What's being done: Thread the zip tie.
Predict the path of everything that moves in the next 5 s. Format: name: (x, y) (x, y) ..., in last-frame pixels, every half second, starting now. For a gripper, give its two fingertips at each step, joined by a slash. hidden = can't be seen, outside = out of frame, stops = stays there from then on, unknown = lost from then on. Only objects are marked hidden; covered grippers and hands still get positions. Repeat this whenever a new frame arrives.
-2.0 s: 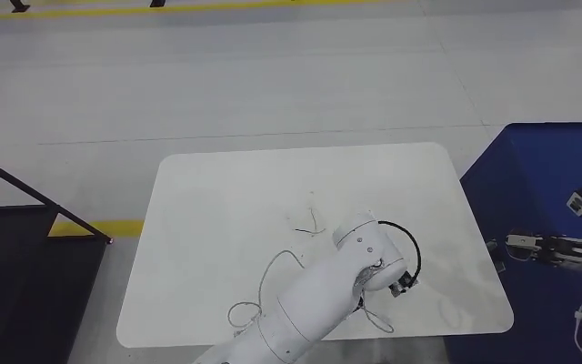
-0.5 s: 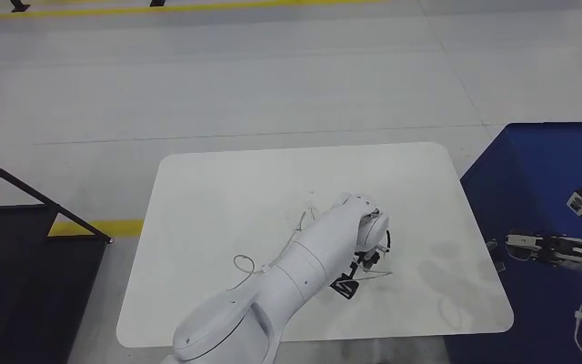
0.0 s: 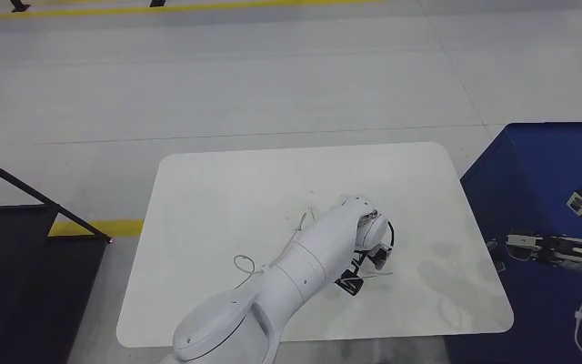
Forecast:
black zip tie: hidden hidden hidden hidden hidden hidden hidden (389, 206) (412, 216) (434, 227) (439, 228)
black zip tie: (506, 242) (506, 242) (506, 242) (506, 242) (506, 242) (506, 242) (510, 242) (514, 242) (497, 246) (481, 250) (472, 245)
robot's left gripper: (387, 263)/(350, 239) (385, 267)/(343, 241) (367, 259)/(357, 253) (367, 261)/(354, 253) (361, 257)/(360, 257) (377, 248)/(377, 248) (376, 219)/(376, 219) (375, 213)/(374, 212) (398, 209)/(398, 209) (432, 225)/(432, 225) (434, 229)/(434, 229)
robot's right gripper: (504, 240)/(504, 240) (504, 240)/(504, 240) (504, 240)/(504, 240) (504, 240)/(504, 240) (504, 240)/(504, 240) (504, 240)/(504, 240) (509, 242)/(509, 243) (513, 240)/(513, 241) (500, 233)/(500, 233) (481, 238)/(481, 238) (472, 248)/(472, 249)

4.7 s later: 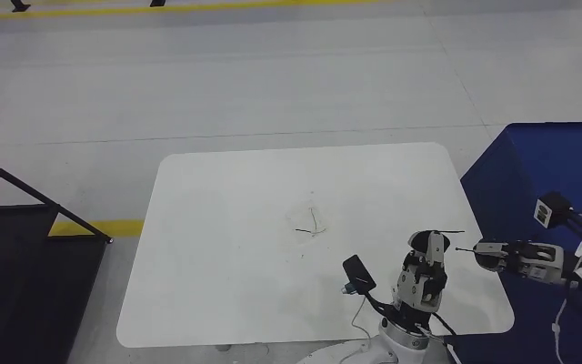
black zip tie: (443, 231) (436, 226) (429, 220) (426, 218) (376, 201) (363, 200) (381, 206) stops
black zip tie: (475, 251) (470, 242) (466, 232) (463, 227) (419, 215) (413, 209) (406, 219) stops
robot's left gripper: (438, 230)/(438, 230) (434, 227)/(434, 227) (430, 220)/(431, 220) (425, 216)/(426, 216) (375, 195)/(376, 195) (362, 194)/(363, 194) (381, 199)/(382, 199) stops
robot's right gripper: (472, 248)/(472, 248) (469, 241)/(469, 241) (462, 230)/(462, 231) (461, 224)/(461, 225) (417, 212)/(417, 212) (410, 206)/(410, 207) (403, 217)/(403, 218) stops

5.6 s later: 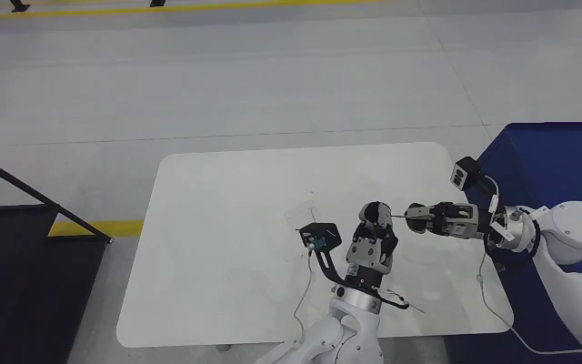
robot's left gripper: (384, 201)/(385, 201) (382, 201)/(382, 201) (379, 200)/(379, 200) (378, 199)/(379, 199) (379, 199)/(380, 199) (378, 200)/(379, 200) (379, 200)/(380, 200) (380, 202)/(380, 202) (372, 203)/(373, 203) (371, 206)/(372, 206) (371, 206)/(383, 204)

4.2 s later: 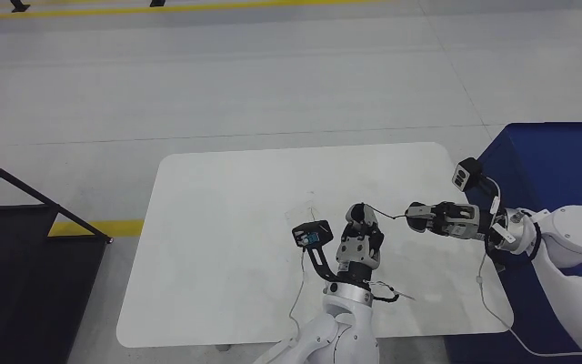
black zip tie: (382, 213) (384, 212) (387, 211) (386, 212) (383, 211) (381, 211) (383, 214) (386, 218) (383, 221) (384, 227) (390, 230)
robot's left gripper: (369, 203)/(369, 203) (378, 207)/(379, 207) (353, 209)/(393, 203) (322, 210)/(379, 201) (347, 223)/(425, 258) (373, 218)/(407, 231) (378, 219)/(396, 225) (388, 224)/(389, 224) (378, 224)/(400, 232) (359, 222)/(412, 240) (383, 226)/(384, 226)

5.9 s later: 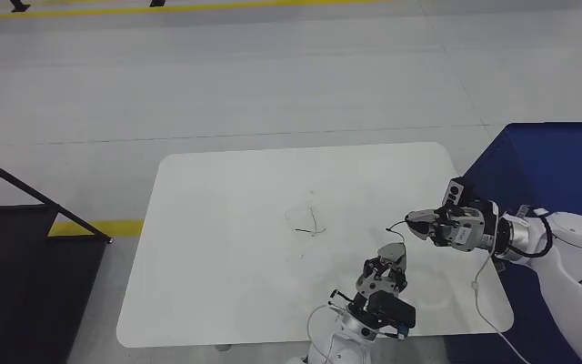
black zip tie: (401, 237) (389, 240) (378, 242) (366, 247) (349, 235) (322, 217) (301, 230) (299, 234) stops
black zip tie: (405, 222) (403, 222) (401, 222) (398, 222) (380, 208) (340, 194) (309, 208) (304, 210) stops
robot's left gripper: (404, 242)/(405, 243) (380, 232)/(403, 243) (287, 221)/(359, 244) (206, 248)/(282, 271) stops
robot's right gripper: (404, 217)/(404, 218) (408, 218)/(408, 219) (417, 213)/(416, 214) (393, 218)/(392, 219) (391, 218)/(391, 219) (328, 194)/(328, 195) (311, 200)/(314, 209) (328, 143)/(331, 195) (361, 158)/(351, 209) stops

